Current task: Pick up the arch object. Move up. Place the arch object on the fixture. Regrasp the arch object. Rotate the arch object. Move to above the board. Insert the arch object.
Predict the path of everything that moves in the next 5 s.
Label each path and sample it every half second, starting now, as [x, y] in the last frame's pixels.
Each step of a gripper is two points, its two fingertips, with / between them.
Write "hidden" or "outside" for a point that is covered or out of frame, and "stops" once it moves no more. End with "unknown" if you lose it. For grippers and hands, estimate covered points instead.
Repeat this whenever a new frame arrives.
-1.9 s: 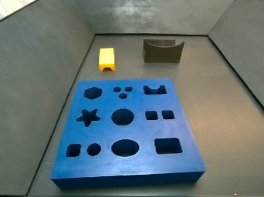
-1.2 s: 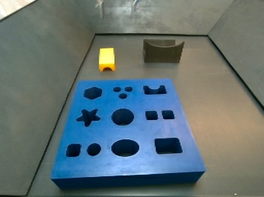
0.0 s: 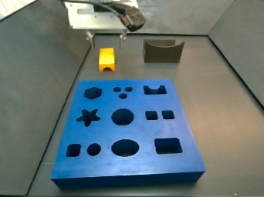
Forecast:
yellow arch block: [107, 60] [107, 60] [104, 60] [105, 59] [106, 57] [106, 51] [105, 41] [104, 29] [102, 16] [105, 4] hidden
gripper: [120, 49]/[96, 49] [118, 55]/[94, 56] [112, 57]/[101, 57] [112, 56]/[101, 57] [113, 54]/[103, 55] [113, 48]/[102, 48] [113, 37]/[101, 38] [112, 26]/[100, 27] [111, 13]/[99, 14] outside outside

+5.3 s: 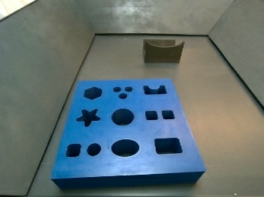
yellow arch block: hidden hidden hidden [136, 0] [141, 0] [146, 0] [150, 0] [152, 1] [152, 11] [153, 25] [155, 36]
gripper: outside outside outside outside [148, 1]/[136, 1] [153, 2]/[140, 2] [156, 2]/[144, 2] [158, 2]/[146, 2] [156, 18]/[145, 18] [157, 32]/[146, 32] [164, 43]/[144, 43]

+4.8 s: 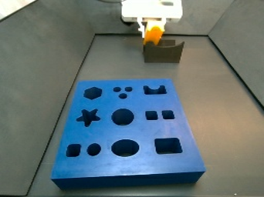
yellow arch block: [154, 33] [158, 40] [159, 42] stops
gripper: [158, 40]/[147, 40] [167, 38]/[143, 38] [170, 25]/[145, 24] [178, 12]/[151, 11] [188, 1]/outside [189, 2]/outside [187, 1]/outside outside outside outside [180, 8]/[152, 6]

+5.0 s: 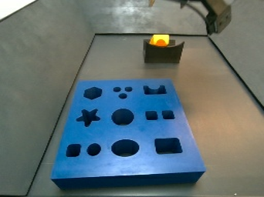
yellow arch block: [159, 42] [159, 42] [159, 42] [160, 42] [156, 34] [146, 19] [135, 3] [126, 0] hidden [114, 0] [113, 0]
gripper: [180, 8]/[152, 6] [176, 23]/[151, 23] [175, 35]/[150, 36] [174, 44]/[150, 44] [163, 37]/[153, 37] [153, 20]/[142, 20] [141, 3]/[129, 3] outside outside outside outside

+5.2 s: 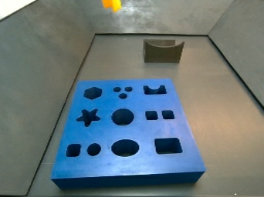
yellow arch block: [111, 1] [109, 1] [107, 2] [106, 2] [105, 2] [106, 2] [106, 3] [106, 4] [105, 5] [105, 9] [106, 19]
gripper: outside outside outside outside outside outside outside outside outside [99, 1]/[112, 0] [100, 15]/[113, 14]

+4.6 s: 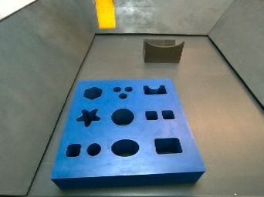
yellow arch block: [106, 11] [106, 21] [107, 32] [109, 42] stops
gripper: [99, 4]/[112, 4] [101, 18]/[113, 18] [102, 29]/[114, 29] [97, 37]/[122, 36] [95, 26]/[122, 25] [94, 22]/[121, 19] [95, 24]/[119, 17] [98, 25]/[116, 16] [102, 26]/[112, 16] [107, 26]/[108, 16] [112, 25]/[103, 16]

